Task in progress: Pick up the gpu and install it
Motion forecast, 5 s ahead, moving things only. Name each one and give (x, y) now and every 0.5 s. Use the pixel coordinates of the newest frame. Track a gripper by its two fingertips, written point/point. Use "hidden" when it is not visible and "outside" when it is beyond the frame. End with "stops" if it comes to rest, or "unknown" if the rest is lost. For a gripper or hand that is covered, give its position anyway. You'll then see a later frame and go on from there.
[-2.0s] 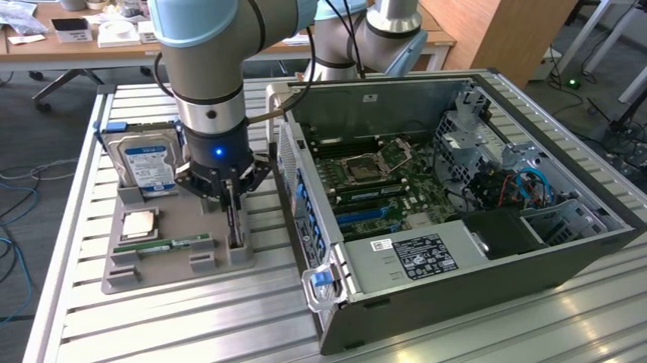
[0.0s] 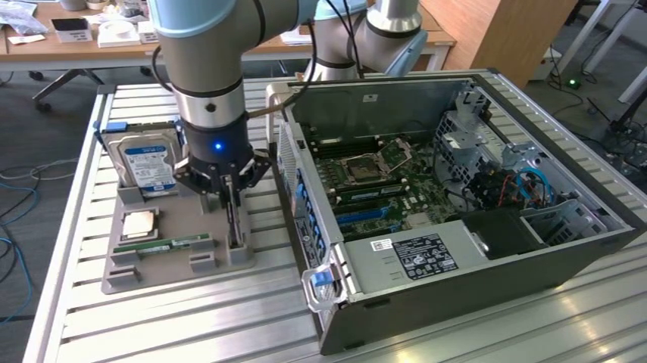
graphics card: (231, 203) (231, 201) (231, 199) (231, 197) (230, 194) (229, 191) (229, 188) (228, 185) (228, 182) (227, 178) (226, 174)
gripper: (238, 202)/(227, 203) (237, 199)/(226, 201) (237, 198)/(226, 199) (237, 196)/(226, 198) (236, 194)/(225, 196) (236, 191)/(225, 193) (236, 188)/(225, 190) (235, 185)/(224, 186) (235, 182)/(223, 183) (234, 178)/(223, 180) (234, 174)/(222, 176)

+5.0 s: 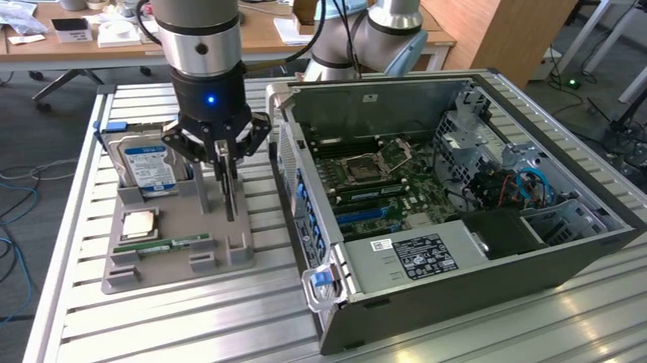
graphics card: (226, 174) (226, 170) (226, 165) (225, 162) (224, 157) (224, 152) (223, 148) (222, 145) (222, 141) (221, 137) (221, 133)
gripper: (234, 174)/(222, 176) (233, 170)/(221, 172) (233, 166)/(220, 168) (232, 162)/(220, 163) (231, 157)/(219, 159) (231, 153)/(218, 154) (230, 149)/(217, 150) (230, 145)/(217, 147) (229, 142)/(216, 144) (229, 138)/(216, 140) (228, 135)/(215, 136)

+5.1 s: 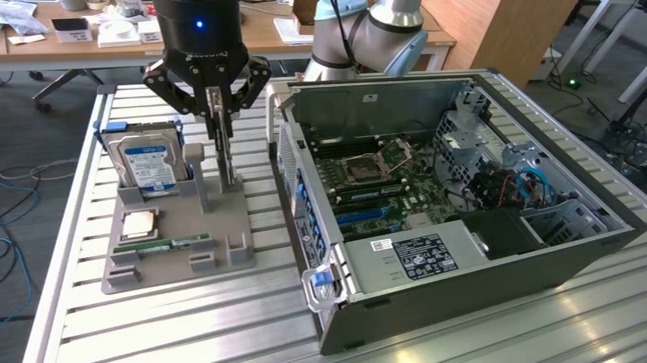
graphics card: (220, 132) (220, 132) (220, 132) (220, 131) (220, 127) (219, 122) (218, 116) (217, 110) (216, 105) stops
gripper: (228, 135)/(215, 136) (228, 135)/(215, 136) (228, 135)/(215, 136) (228, 133)/(215, 135) (228, 129)/(214, 131) (227, 125)/(213, 126) (226, 120)/(212, 121) (225, 114)/(211, 115) (225, 109)/(210, 110) stops

